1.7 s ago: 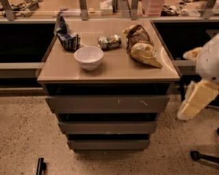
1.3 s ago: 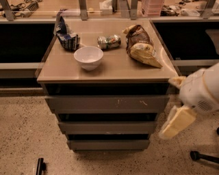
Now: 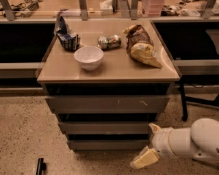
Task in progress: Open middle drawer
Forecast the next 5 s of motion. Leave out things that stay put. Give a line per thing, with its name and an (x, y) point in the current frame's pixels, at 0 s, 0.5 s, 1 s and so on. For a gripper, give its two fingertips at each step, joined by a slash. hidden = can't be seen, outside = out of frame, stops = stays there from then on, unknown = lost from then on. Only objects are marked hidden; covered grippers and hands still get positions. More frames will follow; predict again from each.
robot gripper: (150, 125)/(132, 166) (143, 135)/(130, 158) (138, 141)/(133, 150) (135, 144)/(135, 146) (137, 140)/(136, 142) (140, 133)/(139, 135) (141, 129)/(140, 131) (141, 127)/(140, 129) (140, 125)/(139, 126) (140, 121)/(138, 123) (139, 116)/(138, 118)

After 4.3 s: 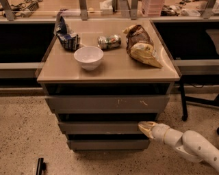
gray middle drawer: (107, 124) (107, 124) (107, 124) (107, 124) (107, 124) (107, 124) (107, 125) (107, 127) (107, 128) (107, 128) (107, 130)
robot gripper: (140, 123)/(139, 125) (139, 118)/(138, 120) (140, 116)/(139, 118) (140, 117)/(139, 118) (141, 115)/(140, 117) (140, 116)/(139, 118) (140, 117)/(139, 119) (140, 120)/(139, 122) (139, 121)/(139, 123) (138, 122)/(137, 124) (137, 124)/(136, 126)

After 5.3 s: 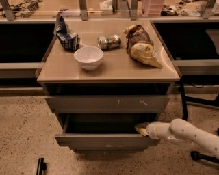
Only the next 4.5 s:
gray middle drawer: (107, 131) (107, 133) (108, 136) (108, 139) (108, 141) (108, 143) stops
robot gripper: (136, 126)/(135, 127) (134, 130)/(133, 132) (133, 135)/(132, 136) (131, 139)/(131, 140) (130, 144)/(130, 146) (132, 146)/(131, 148) (136, 135)/(135, 136) (136, 135)/(135, 136) (135, 135)/(134, 136) (141, 127)/(134, 147)

